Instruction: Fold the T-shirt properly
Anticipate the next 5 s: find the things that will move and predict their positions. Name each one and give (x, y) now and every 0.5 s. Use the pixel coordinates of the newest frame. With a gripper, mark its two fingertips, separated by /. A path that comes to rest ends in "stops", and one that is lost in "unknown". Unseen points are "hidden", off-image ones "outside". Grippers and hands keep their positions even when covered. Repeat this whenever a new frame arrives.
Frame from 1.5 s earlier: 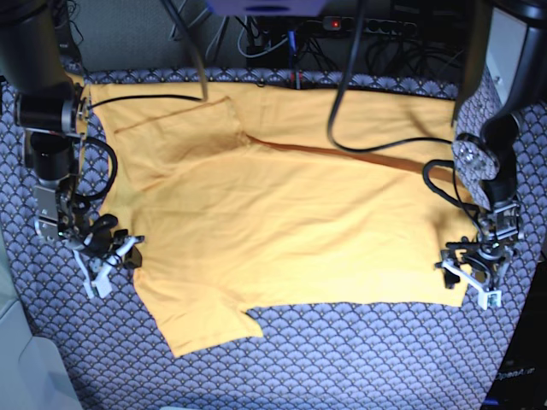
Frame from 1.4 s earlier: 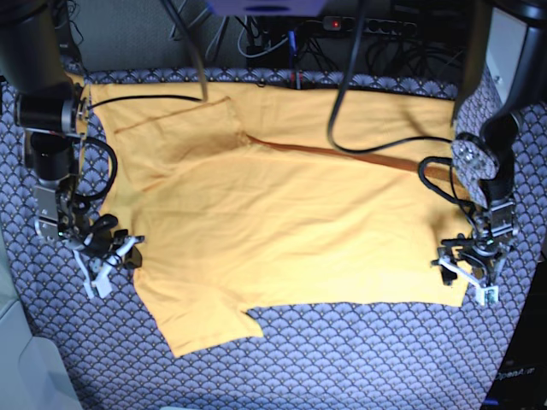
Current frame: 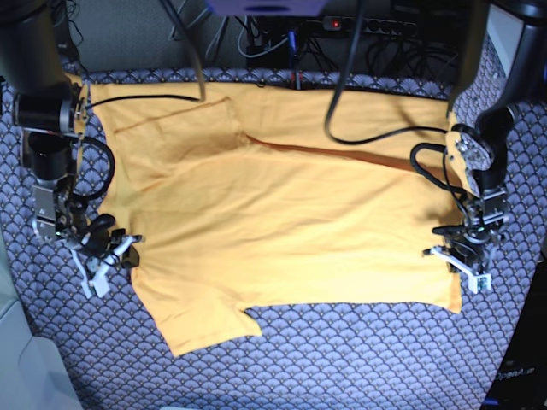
yellow T-shirt: (274, 204) (277, 193) (279, 182) (281, 168) (284, 157) (287, 150) stops
robot's left gripper: (452, 267)/(451, 267) (468, 268)/(467, 268) (476, 259)/(475, 259) (488, 233)/(487, 233) (501, 224)/(500, 224) (511, 199)/(510, 199) (503, 164)/(502, 164) (496, 161)/(495, 160) stops
robot's right gripper: (138, 262)/(137, 262) (139, 259)/(138, 260) (132, 245)/(131, 246) (129, 201)/(128, 203) (117, 180)/(115, 181) (108, 157)/(106, 158) (93, 130)/(92, 131) (96, 141)/(93, 143) (123, 152)/(109, 158) (129, 165)/(108, 173) (149, 164)/(123, 172)

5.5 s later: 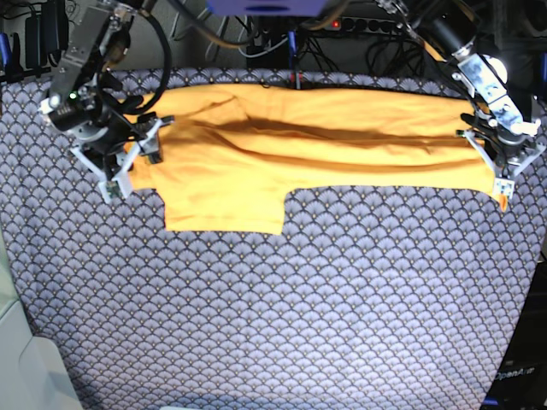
yellow T-shirt: (287, 146) (287, 146) (287, 146) (288, 146) (288, 146) (289, 143) (290, 140) (293, 133) (295, 131) (296, 132) (304, 140)
robot's left gripper: (497, 162)/(496, 162) (497, 162)/(496, 162) (497, 162)/(496, 162) (497, 163)/(496, 163) (497, 163)/(496, 163) (508, 174)/(507, 174) (517, 169)/(516, 169) (521, 144)/(519, 144) (514, 131)/(513, 131) (532, 167)/(531, 167) (531, 221)/(530, 220)
robot's right gripper: (159, 159)/(134, 166) (178, 153)/(153, 161) (168, 159)/(143, 168) (172, 157)/(148, 165) (161, 164)/(158, 165) (151, 158)/(148, 159) (129, 137)/(127, 138) (140, 116)/(138, 117) (139, 110)/(137, 111) stops

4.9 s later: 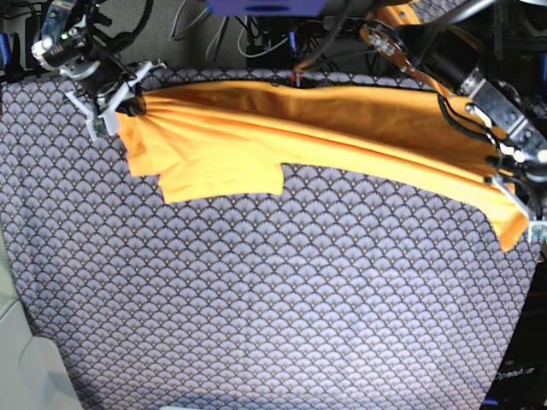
yellow T-shirt: (304, 140) (302, 140) (293, 135) (295, 133) (297, 132) stops
robot's left gripper: (535, 204)/(534, 204) (523, 213)/(522, 213) (508, 185)/(507, 185) (505, 160)/(504, 160) (511, 149)/(510, 149) (514, 145)/(492, 145) (526, 132)/(502, 133) (538, 118)/(515, 120) outside/(528, 113) outside/(530, 123) outside/(540, 125)

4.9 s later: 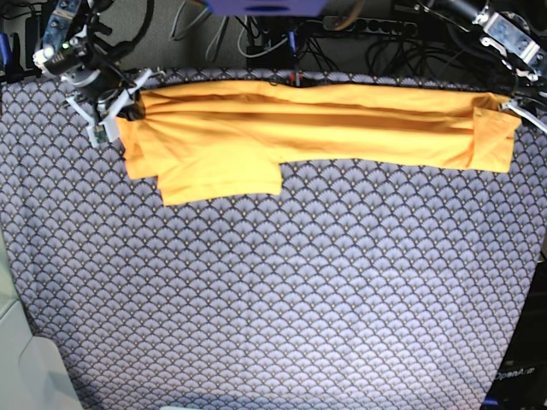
robot's left gripper: outside/(535, 128) (545, 124)/(545, 124) (545, 120)/(534, 121) outside/(528, 123) outside/(533, 117) outside/(535, 111) outside/(538, 104) outside/(538, 105) outside/(538, 106) outside/(540, 110) (528, 133)/(528, 133)
robot's right gripper: (142, 116)/(140, 116) (141, 114)/(139, 115) (135, 109)/(131, 110) (129, 105)/(104, 112) (100, 144)/(75, 150) (160, 196)/(137, 207) (175, 200)/(154, 208) (166, 191)/(165, 192) (170, 186)/(169, 187) (171, 144)/(169, 145) (174, 121)/(172, 122)

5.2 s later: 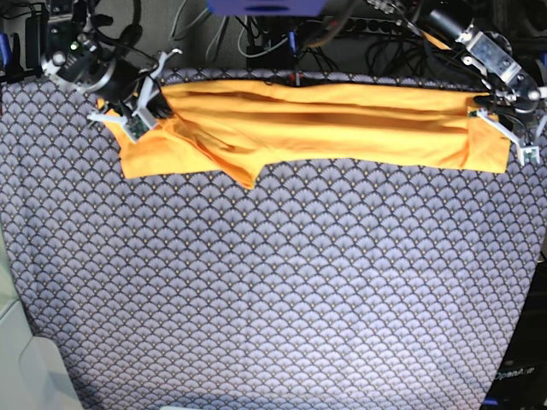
robot's left gripper: (509, 128)/(508, 128) (503, 132)/(503, 132) (503, 132)/(503, 132) (504, 133)/(504, 133) (520, 131)/(504, 134) (541, 135)/(519, 138) (522, 140)/(496, 142) (527, 136)/(486, 138) (516, 138)/(476, 141) (481, 143)/(479, 143) (495, 142)/(481, 143)
robot's right gripper: (173, 113)/(172, 114) (159, 110)/(158, 111) (129, 127)/(128, 128) (129, 125)/(128, 126) (131, 127)/(124, 131) (137, 124)/(121, 133) stops

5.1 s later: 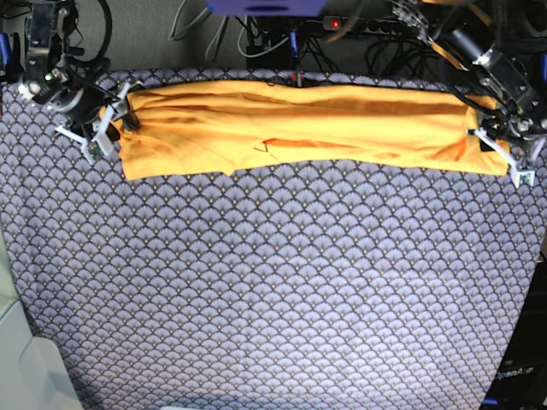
yellow T-shirt: (303, 127) (304, 127) (304, 129) (301, 130) (297, 129) (289, 129) (278, 129) (271, 129) (266, 130) (262, 130) (262, 129)
robot's left gripper: (505, 138)/(482, 139) (514, 131)/(488, 133) (513, 138)/(480, 142) (487, 142)/(473, 144) (478, 142)/(474, 142) (466, 159)/(461, 158) (406, 161)/(401, 159) (347, 178)/(343, 174) (316, 159)/(313, 155) (336, 136)/(333, 131) (326, 136)/(323, 132)

